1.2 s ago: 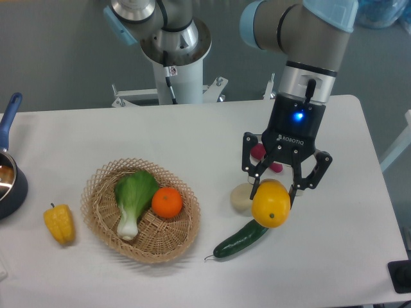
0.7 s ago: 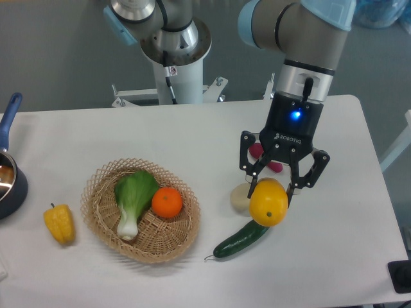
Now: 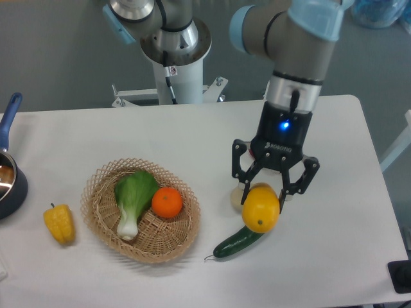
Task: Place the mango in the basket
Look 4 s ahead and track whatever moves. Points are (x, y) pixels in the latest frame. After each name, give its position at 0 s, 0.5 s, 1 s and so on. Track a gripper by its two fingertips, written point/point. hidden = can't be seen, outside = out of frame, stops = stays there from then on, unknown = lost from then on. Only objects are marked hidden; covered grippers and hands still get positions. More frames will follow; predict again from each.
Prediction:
yellow mango: (261, 208) (212, 204) (162, 199) (151, 197) (147, 198) (144, 201) stops
gripper: (273, 209)/(253, 204) (225, 222)/(207, 217) (165, 199)/(147, 195) (154, 194)/(138, 191) (156, 198)/(143, 194) (150, 200)/(133, 194) (166, 203)/(132, 190) (221, 209)/(182, 197) (328, 188)/(283, 176)

